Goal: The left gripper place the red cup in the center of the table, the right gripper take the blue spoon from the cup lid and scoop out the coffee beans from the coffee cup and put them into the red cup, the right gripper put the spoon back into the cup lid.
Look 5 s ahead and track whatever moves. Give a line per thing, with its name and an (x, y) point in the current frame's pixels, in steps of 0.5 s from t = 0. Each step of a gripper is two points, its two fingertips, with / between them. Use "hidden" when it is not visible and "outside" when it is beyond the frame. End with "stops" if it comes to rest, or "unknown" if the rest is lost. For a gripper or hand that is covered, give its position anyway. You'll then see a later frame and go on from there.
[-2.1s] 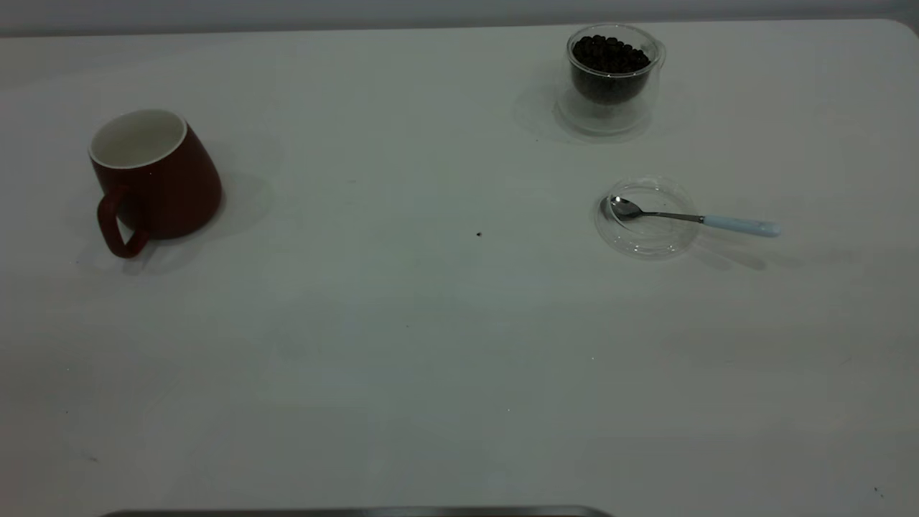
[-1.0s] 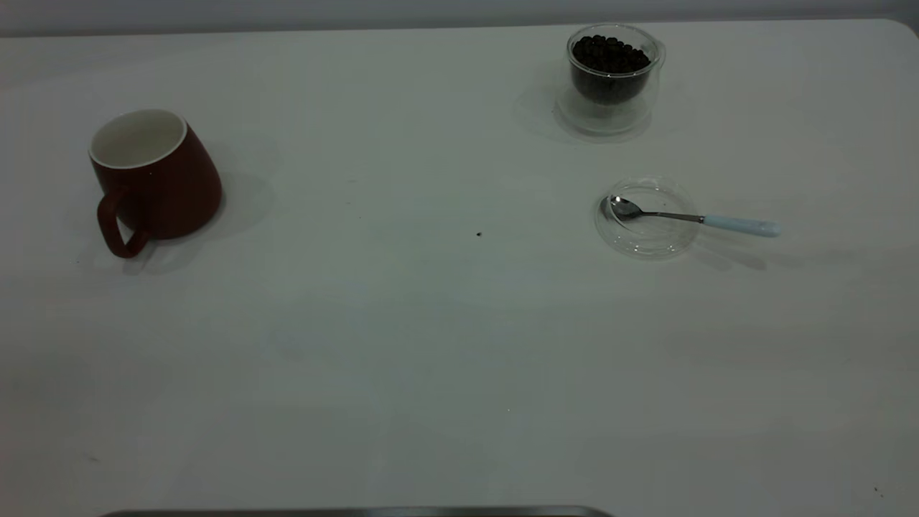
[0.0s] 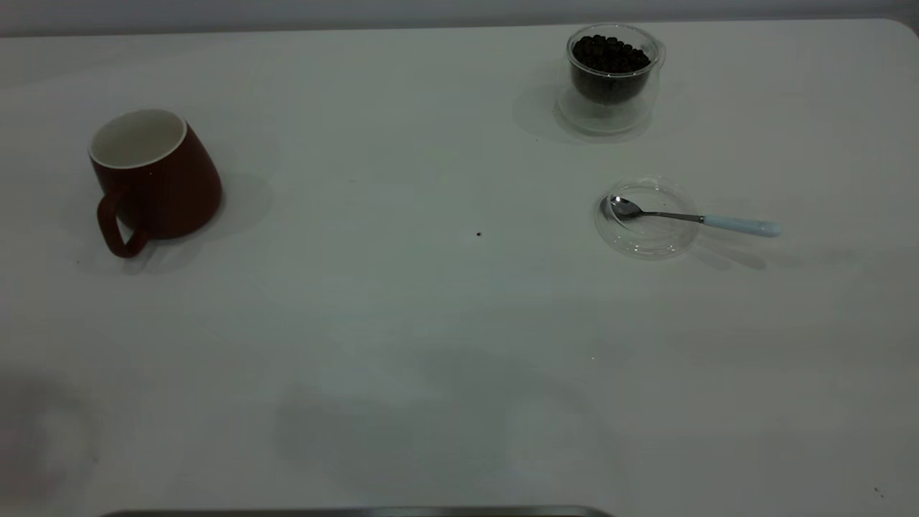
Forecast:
red cup: (157, 180) (157, 180) (157, 180) (170, 178) (251, 170) (375, 157) (382, 154) stops
robot's left gripper: outside outside outside (49, 130)/(57, 182) (190, 132)/(191, 185) (319, 100)/(327, 155) outside outside outside outside outside

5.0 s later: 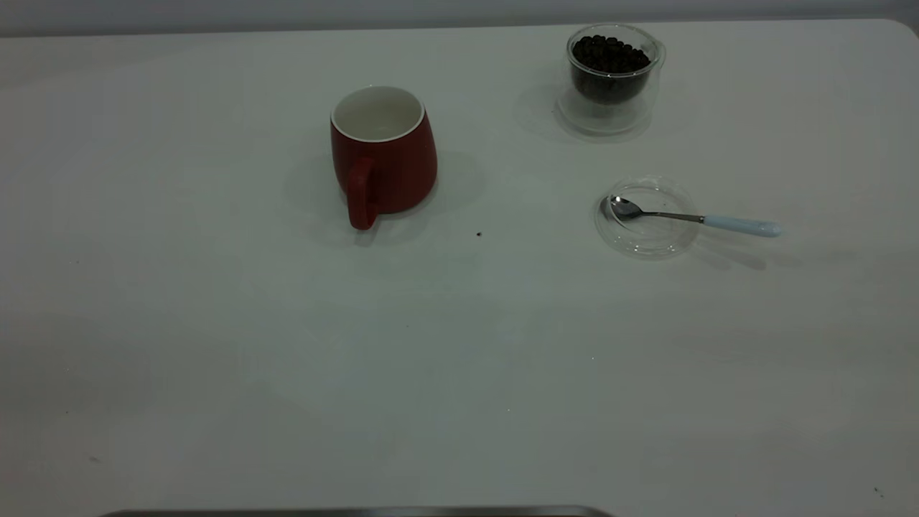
robot's right gripper: outside outside outside outside outside outside outside outside (868, 6)/(915, 59) (801, 103)/(832, 163) (769, 208)/(801, 263)

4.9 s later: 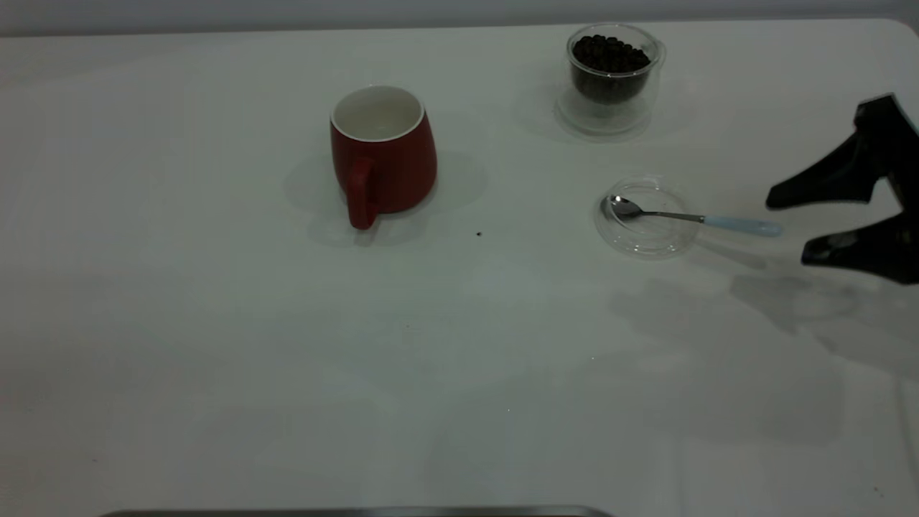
blue-handled spoon: (694, 218) (694, 218) (694, 218) (694, 218) (694, 218) (689, 212) (689, 203) (721, 189) (736, 106) (693, 42) (681, 25)
robot's right gripper: (775, 197)/(807, 253) (748, 212)/(775, 263) (747, 199)/(774, 247) (742, 198)/(767, 245) (732, 215)/(749, 252) (737, 226)/(745, 242) (736, 223)/(740, 232) (769, 207)/(773, 214) (802, 121)/(805, 131) (749, 54)/(752, 63) (726, 27)/(732, 34)

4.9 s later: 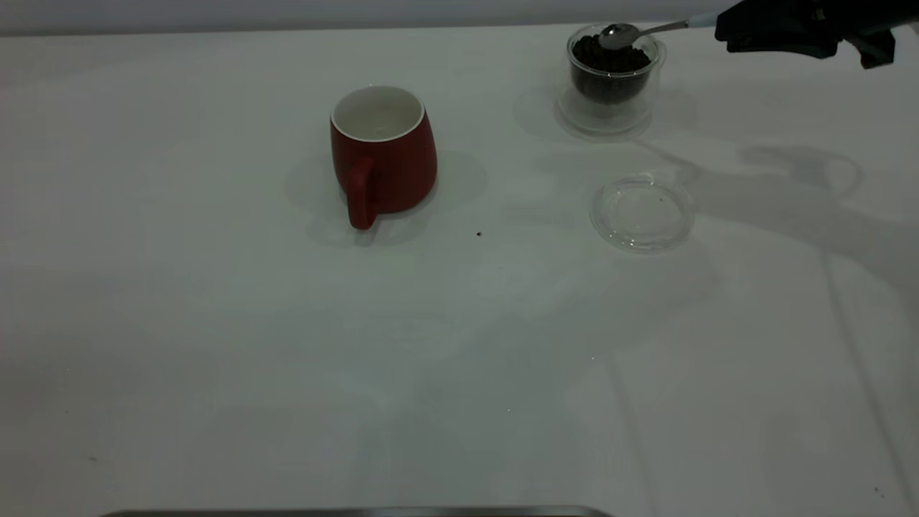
blue-handled spoon: (681, 24) (686, 29) (686, 35) (675, 43) (669, 42) (677, 33) (675, 44) (669, 49) (670, 51) (669, 43) (664, 24)
robot's right gripper: (725, 29)/(731, 36) (731, 39)/(739, 44) (718, 45)/(726, 49) (702, 49)/(709, 54) (697, 46)/(704, 52) (712, 31)/(718, 39) (704, 64)/(710, 71) (688, 67)/(692, 75) (704, 63)/(707, 72) (716, 43)/(717, 53) (713, 22)/(713, 33)

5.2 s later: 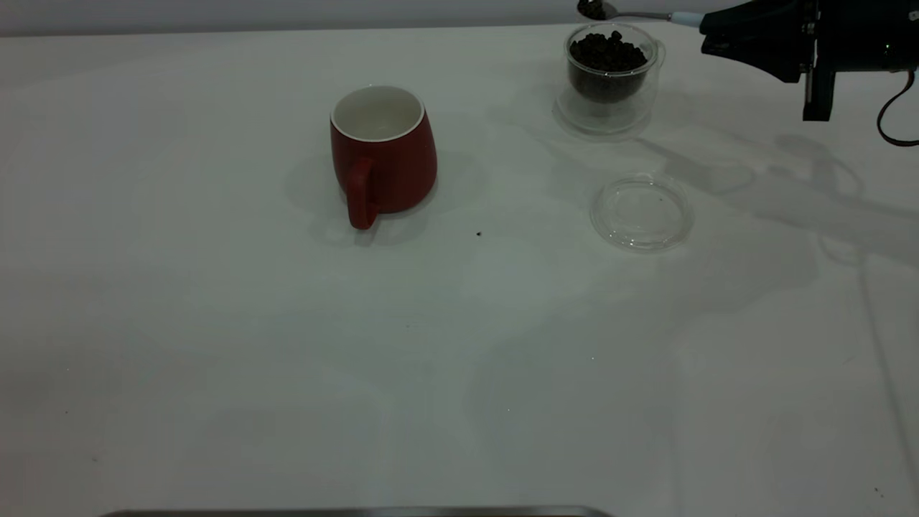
blue-handled spoon: (662, 16) (557, 35) (500, 56) (457, 77) (450, 82) (475, 63) (579, 73) (698, 155) (717, 191) (705, 197) (694, 203)
robot's right gripper: (707, 29)/(708, 40) (606, 47)/(608, 58) (517, 73)/(520, 84) (502, 86)/(507, 95) (499, 97)/(504, 100) (504, 91)/(509, 95) (643, 67)/(645, 79) (777, 162)/(778, 174) (767, 215)/(769, 226) (759, 221)/(760, 232) (751, 221)/(753, 231)

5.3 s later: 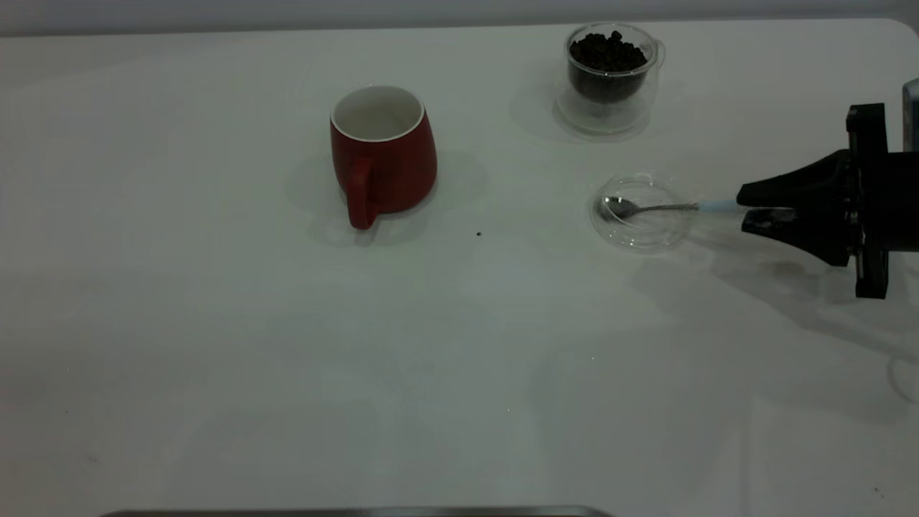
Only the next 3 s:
robot's right gripper: (744, 199)/(747, 222) (754, 183)/(758, 232) (835, 109)/(857, 157) outside outside outside outside

